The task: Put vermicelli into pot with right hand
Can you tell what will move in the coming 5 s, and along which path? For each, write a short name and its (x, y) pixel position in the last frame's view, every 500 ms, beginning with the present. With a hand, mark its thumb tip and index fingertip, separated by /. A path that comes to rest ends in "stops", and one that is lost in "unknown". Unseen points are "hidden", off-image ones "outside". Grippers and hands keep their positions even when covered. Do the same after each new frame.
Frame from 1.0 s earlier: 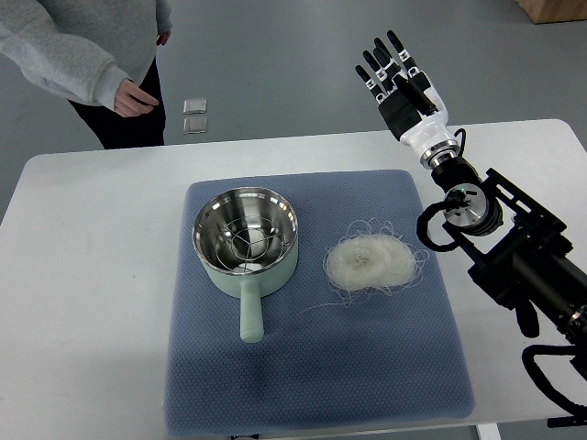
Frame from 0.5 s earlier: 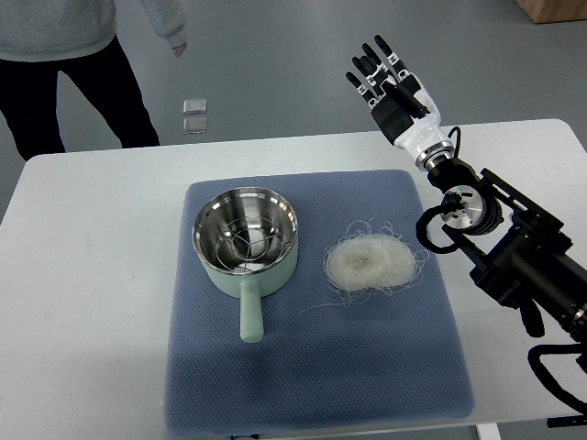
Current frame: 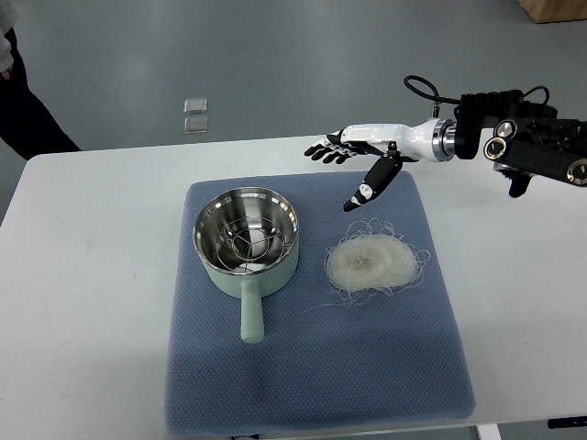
white vermicelli bundle: (372, 262) (372, 262) (372, 262) (372, 261) (363, 222) (315, 91) (264, 161) (225, 219) (239, 225) (245, 238) (245, 238)
black and white robot hand: (346, 209)/(306, 154) (362, 240)/(317, 192) (379, 272)/(328, 230) (384, 282)/(338, 243) (367, 230)/(340, 195) (325, 97)/(292, 49) (272, 166)/(239, 125) (232, 223)/(200, 189) (248, 232)/(217, 198) (256, 242)/(207, 197) (281, 54)/(282, 2)

